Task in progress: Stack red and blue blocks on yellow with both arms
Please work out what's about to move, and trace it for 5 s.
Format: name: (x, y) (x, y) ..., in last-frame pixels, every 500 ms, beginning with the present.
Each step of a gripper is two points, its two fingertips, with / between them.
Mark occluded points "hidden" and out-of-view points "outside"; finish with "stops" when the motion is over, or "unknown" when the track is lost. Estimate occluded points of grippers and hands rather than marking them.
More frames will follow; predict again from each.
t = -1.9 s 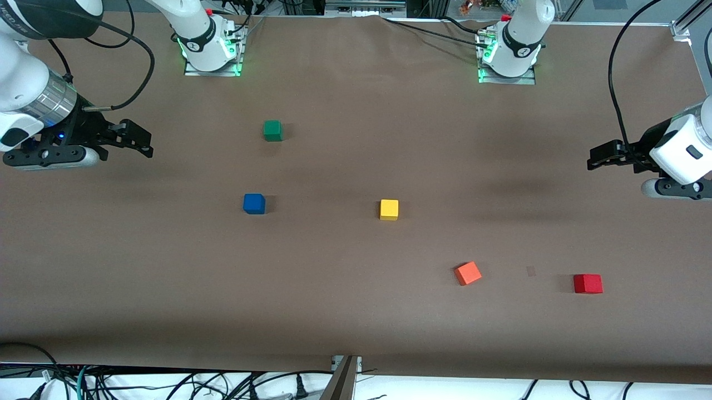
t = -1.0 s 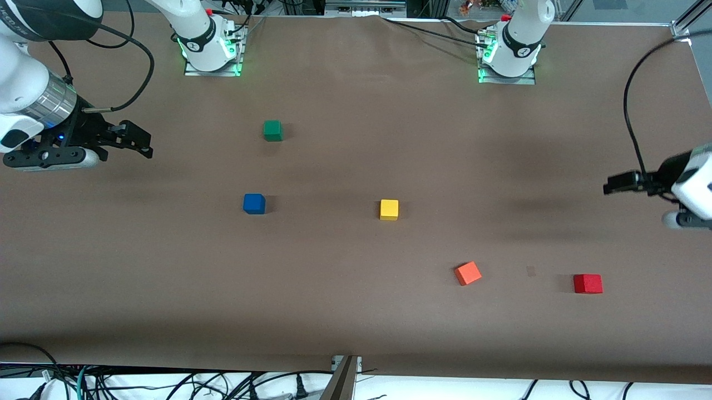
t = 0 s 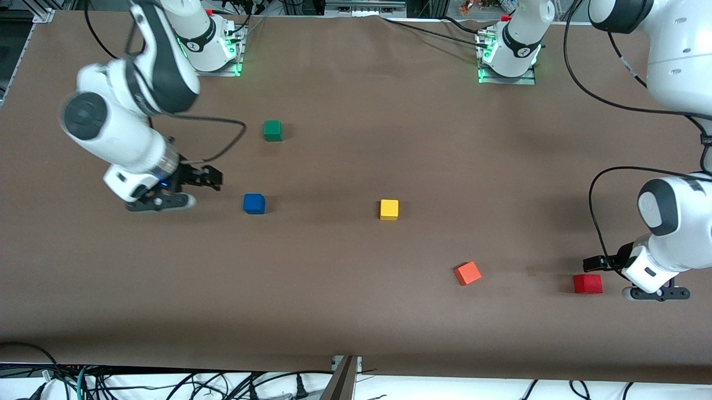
blue block: (254, 203) (254, 203) (254, 203) (255, 204) (257, 205) (245, 210) (236, 214) stops
red block: (587, 283) (587, 283) (587, 283) (587, 285) (560, 287) hidden hidden hidden (396, 206) (392, 205) (390, 204)
robot's left gripper: (586, 269)/(618, 268) (576, 275)/(606, 275) (573, 279)/(604, 278) (578, 282)/(595, 282) (559, 287)/(578, 289) (454, 252)/(472, 259) (400, 220)/(417, 228) (392, 210)/(409, 216) (386, 200)/(404, 204) stops
robot's right gripper: (182, 192)/(217, 188) (225, 209)/(256, 209) (237, 210)/(264, 212) (246, 205)/(268, 207) (249, 206)/(265, 207) (242, 210)/(260, 211) (218, 214)/(237, 217) (221, 217)/(241, 220) (226, 218)/(246, 220) stops

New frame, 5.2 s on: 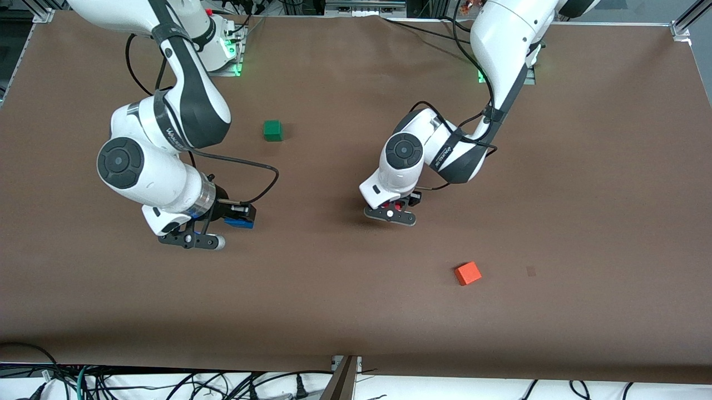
blue block: (239, 218) (250, 216) (287, 209) (342, 201) (384, 195) (388, 197) stops
robot's left gripper: (383, 200)/(400, 203) (380, 201)/(406, 206) (428, 213)/(465, 213) (549, 230)/(591, 230) (628, 192)/(673, 194) (615, 185)/(656, 185) stops
robot's right gripper: (230, 217)/(250, 219) (239, 215)/(259, 219) (273, 207)/(292, 213) (344, 198)/(361, 207) (376, 191)/(392, 200) (379, 193)/(395, 201) (383, 194)/(400, 202) (383, 195)/(401, 203) (373, 195)/(401, 208) (308, 207)/(339, 224) (201, 196)/(239, 206)

